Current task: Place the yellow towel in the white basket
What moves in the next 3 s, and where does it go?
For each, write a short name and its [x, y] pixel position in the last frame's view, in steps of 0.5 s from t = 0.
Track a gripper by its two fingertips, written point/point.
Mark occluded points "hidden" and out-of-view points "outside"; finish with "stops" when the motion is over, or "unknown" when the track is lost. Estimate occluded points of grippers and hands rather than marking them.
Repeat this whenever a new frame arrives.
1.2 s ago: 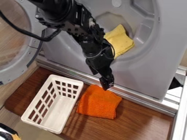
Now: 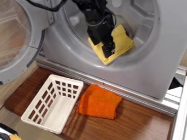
yellow towel: [112, 44] [113, 44] [113, 46] [109, 49] [92, 62] [80, 82] [72, 98]
black robot gripper: [107, 58]/[95, 45] [106, 58]/[99, 53] [104, 57]/[101, 57] [98, 57]/[94, 57] [80, 70]/[75, 71] [68, 95]/[63, 95] [62, 115]/[57, 114]

